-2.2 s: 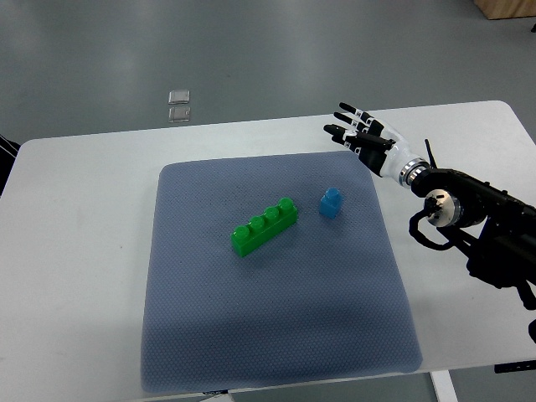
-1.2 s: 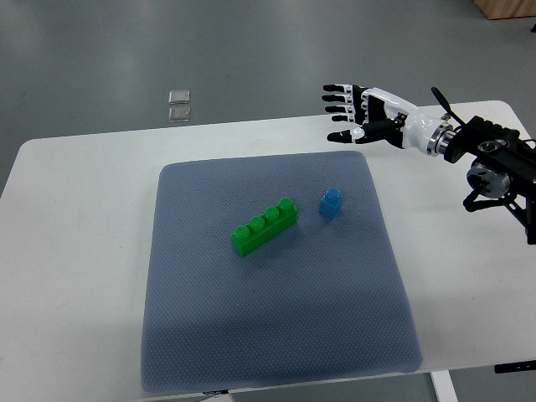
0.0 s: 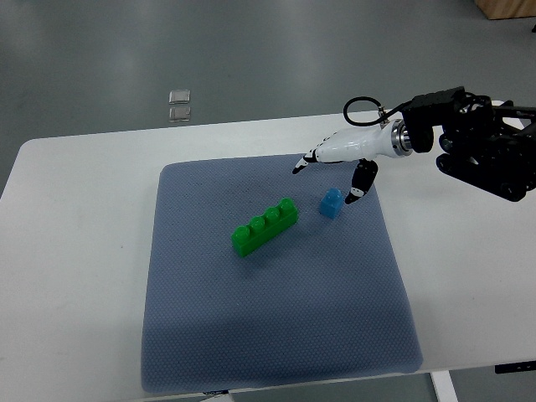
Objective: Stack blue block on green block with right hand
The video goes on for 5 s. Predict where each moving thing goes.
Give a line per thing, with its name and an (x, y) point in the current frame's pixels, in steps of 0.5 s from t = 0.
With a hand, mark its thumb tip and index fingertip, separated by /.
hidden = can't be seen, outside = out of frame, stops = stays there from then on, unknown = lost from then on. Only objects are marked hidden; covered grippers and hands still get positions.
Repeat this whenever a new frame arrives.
small blue block: (331, 203) (331, 203) (331, 203) (331, 203) (332, 203) (332, 202) (328, 189) (305, 164) (273, 183) (278, 192) (279, 201)
white and black robot hand: (347, 201)/(294, 172) (346, 207)/(301, 184) (346, 214)/(309, 197) (344, 211)/(314, 199) (340, 209)/(317, 203) (339, 206)/(319, 202) (334, 194)/(315, 189) (310, 169)/(294, 163) (278, 188)/(261, 184) (283, 196)/(266, 194) (284, 204)/(267, 204)

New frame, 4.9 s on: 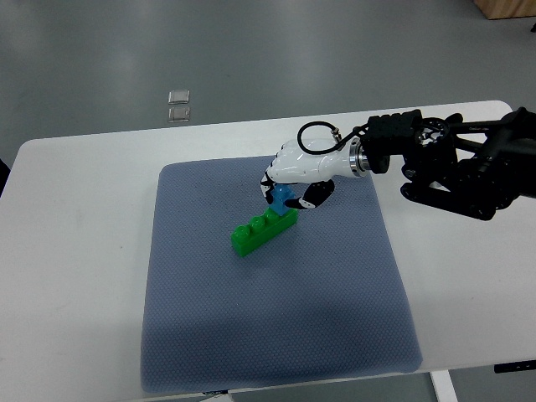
small blue block: (281, 199) (272, 206) (275, 209) (277, 209) (273, 211) (268, 200) stops
white and black robot hand: (286, 203)/(270, 202) (277, 210)/(260, 209) (280, 213)/(264, 212) (281, 214)/(265, 213) (278, 218)/(261, 216) (290, 224)/(240, 203) (281, 192)/(236, 156) (272, 160)/(232, 109) (305, 101)/(303, 50) (319, 130)/(329, 95) (322, 147)/(331, 118)

